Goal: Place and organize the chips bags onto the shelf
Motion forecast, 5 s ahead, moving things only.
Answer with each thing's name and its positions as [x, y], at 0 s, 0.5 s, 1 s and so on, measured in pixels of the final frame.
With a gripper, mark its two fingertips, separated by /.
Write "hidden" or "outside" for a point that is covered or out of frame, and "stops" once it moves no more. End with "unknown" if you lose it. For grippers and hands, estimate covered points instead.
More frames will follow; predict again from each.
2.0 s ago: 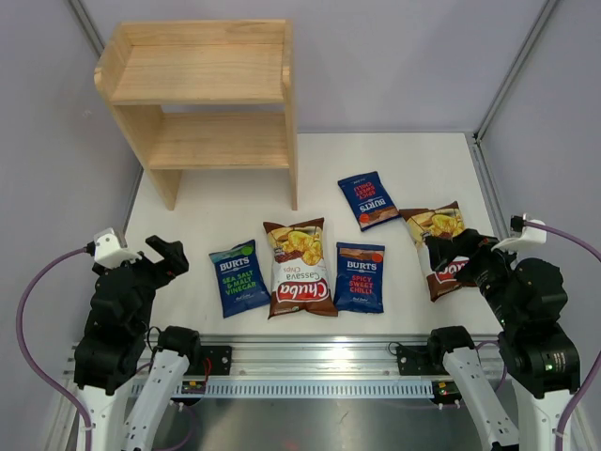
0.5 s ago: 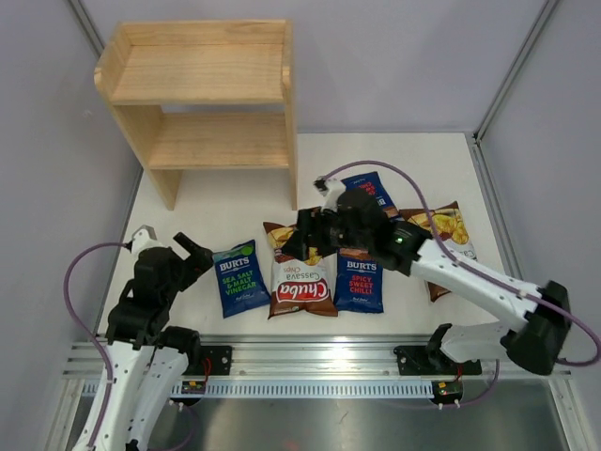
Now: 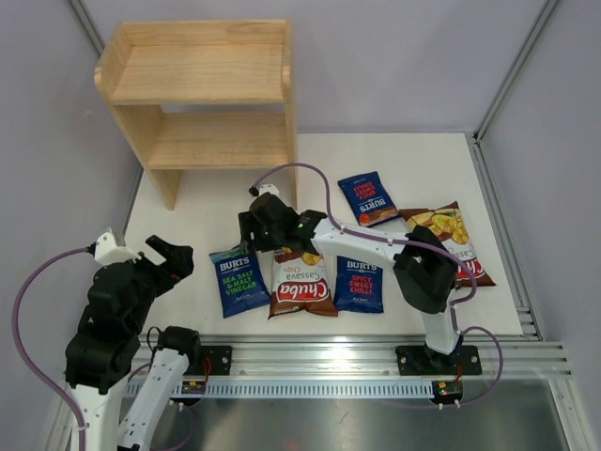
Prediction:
blue and green Burts sea salt & malt vinegar chips bag: [239, 279] [239, 278] [239, 276] [240, 268] [270, 215] [294, 173] [294, 171] [287, 182] [289, 195] [320, 250] [329, 289]
robot's left gripper: [160, 266]/[190, 247] [160, 273]/[194, 261] [161, 273]/[195, 262] [163, 273]/[197, 263] [202, 259]/[227, 255] [268, 231]/[272, 241] [290, 212]/[289, 228] [293, 209]/[292, 219] [291, 222]/[291, 226] [300, 268]/[299, 275] [307, 299]/[304, 306]
robot's right gripper: [243, 247]/[266, 242] [246, 255]/[263, 252] [249, 256]/[253, 255] [250, 244]/[250, 244] [271, 187]/[271, 187] [314, 149]/[314, 149] [314, 146]/[314, 146] [303, 158]/[303, 158] [320, 170]/[325, 171] [381, 242]/[395, 210] [344, 295]/[351, 261]

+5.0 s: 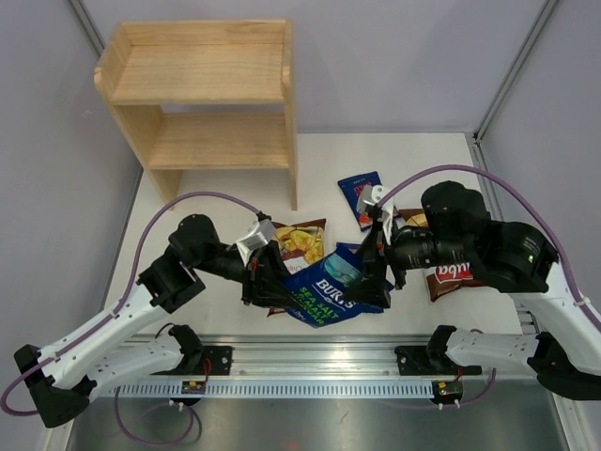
blue and green Burts sea salt & malt vinegar chips bag: [329, 289] [328, 288] [329, 274] [324, 257] [300, 251] [290, 249] [287, 244] [277, 196] [182, 80] [159, 69] [154, 69]
robot's left gripper: [307, 299]/[304, 306] [307, 298]/[304, 305] [296, 262]/[292, 303] [280, 247]/[274, 287] [273, 258]/[258, 286] [274, 259]/[259, 293] [274, 263]/[272, 270] [259, 221]/[261, 224] [180, 104]/[182, 99] [158, 85]/[159, 79] [150, 88]/[149, 81]
robot's right gripper: [344, 295]/[351, 261] [347, 294]/[348, 278] [350, 276]/[350, 274] [355, 258]/[355, 258] [325, 257]/[325, 256] [320, 245]/[320, 245] [314, 238]/[315, 236] [352, 198]/[380, 176] [393, 198]/[424, 183] [408, 207]/[437, 191] [395, 211]/[426, 196]

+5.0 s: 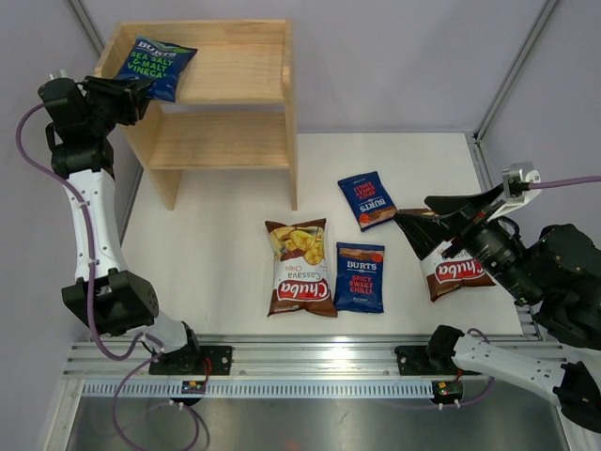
robot's left gripper: [150, 87]/[149, 80] [143, 81]/[142, 74] [141, 86]/[139, 67] [132, 95]/[134, 61] [130, 99]/[138, 65] [140, 116]/[151, 80] [145, 112]/[154, 75] [139, 105]/[150, 68] [115, 137]/[138, 106] [196, 244]/[223, 242] [206, 254]/[234, 260]
robot's right gripper: [395, 212]/[425, 196] [388, 212]/[419, 197] [380, 214]/[411, 198] [373, 212]/[405, 197] [371, 212]/[402, 197] [370, 213]/[402, 197] [373, 213]/[404, 197] [370, 216]/[402, 200] [350, 208]/[384, 204] [375, 180]/[402, 185] [371, 182]/[390, 184]

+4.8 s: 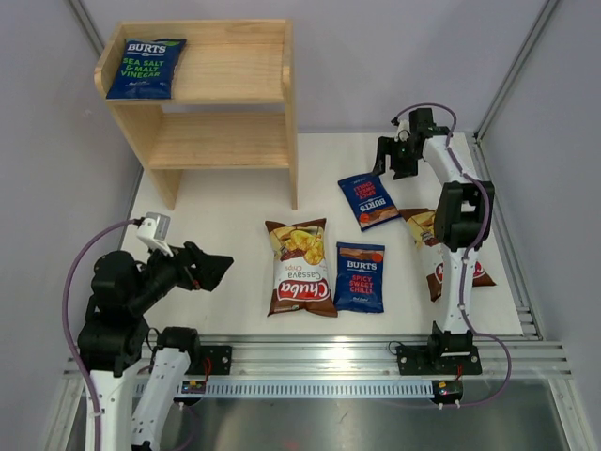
blue and red Burts spicy sweet chilli chips bag: [368, 200] [367, 202] [368, 203] [368, 184] [380, 166] [387, 170] [386, 179] [385, 186] [360, 200] [340, 258] [337, 270]
robot's left gripper: [203, 251]/[231, 256] [207, 256]/[235, 261] [208, 257]/[236, 262] [211, 251]/[238, 251] [285, 234]/[305, 242] [344, 206]/[361, 217] [360, 187]/[372, 202] [365, 190]/[366, 192] [337, 203]/[339, 205] [310, 254]/[310, 258] [313, 263]/[312, 267]
robot's right gripper: [373, 176]/[395, 178] [370, 191]/[383, 193] [375, 196]/[375, 196] [380, 177]/[380, 177] [401, 165]/[401, 165] [412, 173]/[412, 173] [410, 180]/[410, 180] [407, 185]/[407, 185] [401, 182]/[408, 192] [392, 247]/[411, 222] [384, 277]/[382, 248]

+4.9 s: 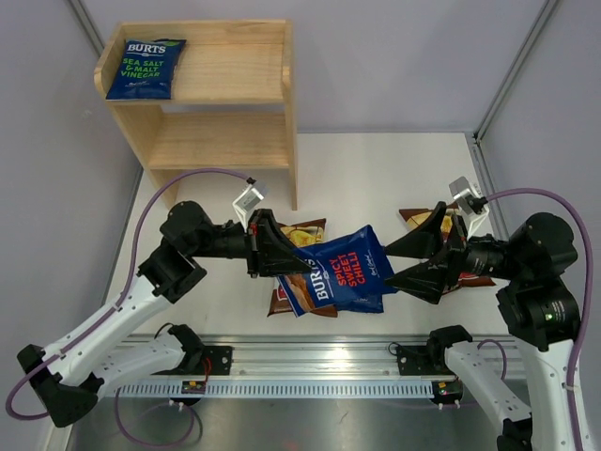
blue and red Burts spicy sweet chilli chips bag: [336, 271] [341, 268] [343, 265] [349, 258] [350, 252] [347, 247] [337, 241] [322, 225] [249, 150] [210, 94] [202, 67]
robot's left gripper: [312, 263]/[312, 266] [314, 263]/[313, 267] [320, 257]/[319, 259] [314, 243]/[310, 267] [313, 245]/[307, 272] [327, 258]/[322, 271] [316, 260]/[314, 266] [312, 259]/[312, 263] [246, 175]/[247, 175] [214, 106]/[214, 101] [206, 81]/[205, 76]
robot's right gripper: [385, 278]/[385, 248] [376, 266]/[373, 247] [373, 262]/[372, 255] [377, 258]/[377, 258] [382, 254]/[382, 254] [380, 248]/[380, 248] [375, 238]/[375, 238] [373, 226]/[372, 200] [396, 207]/[420, 188] [391, 211]/[415, 196] [386, 211]/[409, 196]

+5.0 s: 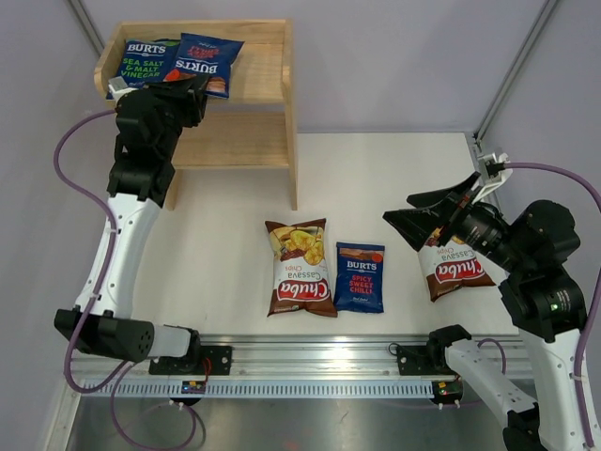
robot's left gripper: [205, 81]/[205, 75] [210, 76]/[210, 70] [211, 74]/[211, 68] [208, 84]/[210, 53] [201, 88]/[206, 52] [196, 97]/[204, 55] [199, 122]/[209, 85] [205, 119]/[213, 82] [208, 107]/[213, 71] [199, 110]/[204, 70] [186, 140]/[196, 104]
robot's right gripper: [386, 211]/[409, 196] [386, 214]/[408, 197] [386, 213]/[408, 196] [386, 213]/[407, 196] [386, 215]/[407, 198] [386, 216]/[406, 199] [385, 217]/[405, 200] [385, 219]/[404, 201] [385, 219]/[404, 201] [381, 219]/[400, 202] [371, 212]/[393, 203]

